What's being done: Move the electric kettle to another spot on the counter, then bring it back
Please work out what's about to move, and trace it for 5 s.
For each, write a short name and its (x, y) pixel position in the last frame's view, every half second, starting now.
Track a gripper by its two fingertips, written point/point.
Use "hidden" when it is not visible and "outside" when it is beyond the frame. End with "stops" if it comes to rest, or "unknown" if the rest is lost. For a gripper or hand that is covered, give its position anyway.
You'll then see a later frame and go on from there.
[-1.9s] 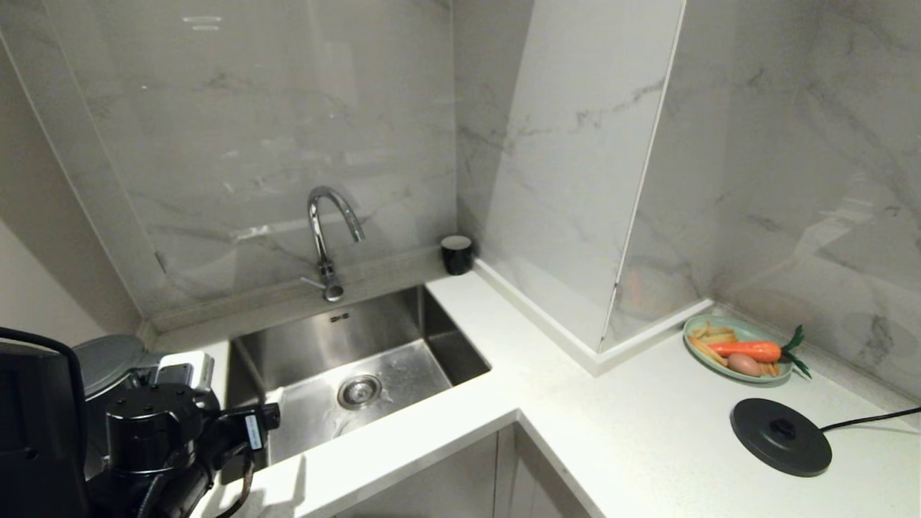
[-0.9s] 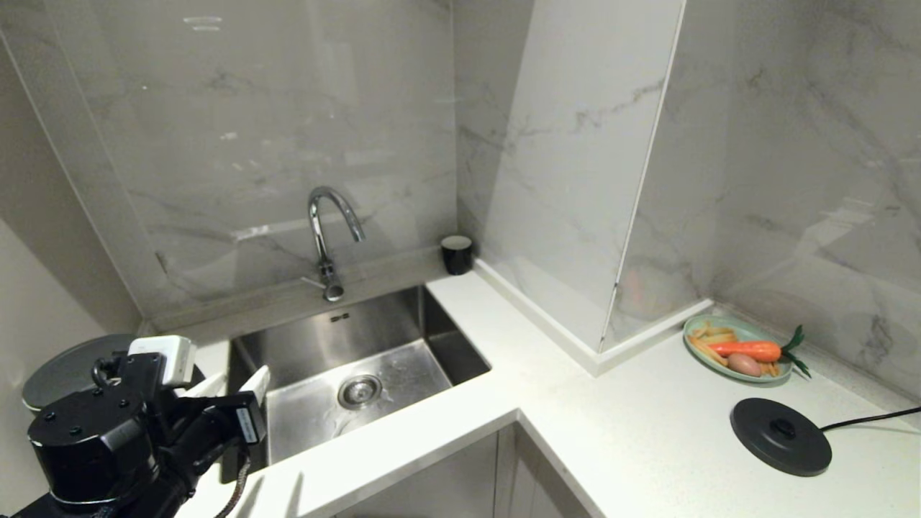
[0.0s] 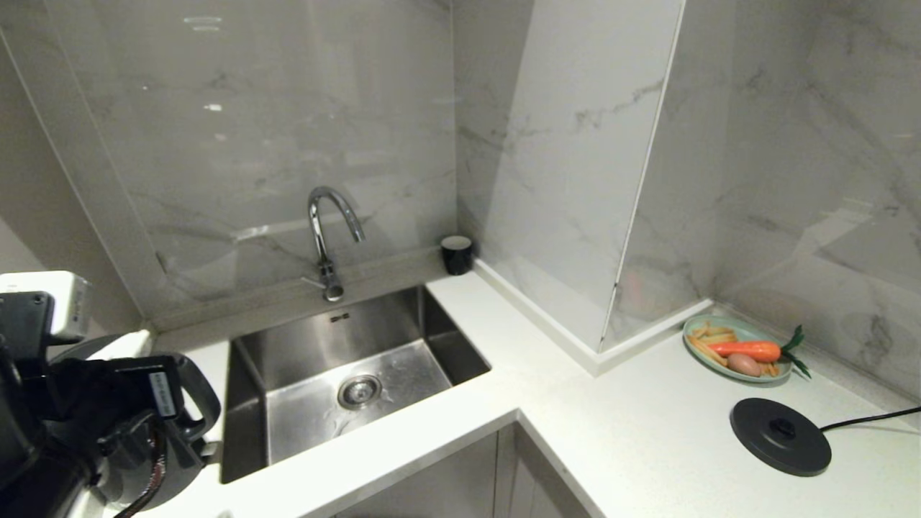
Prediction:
robot's left gripper: (140, 338)/(144, 337) outside outside outside outside outside stops

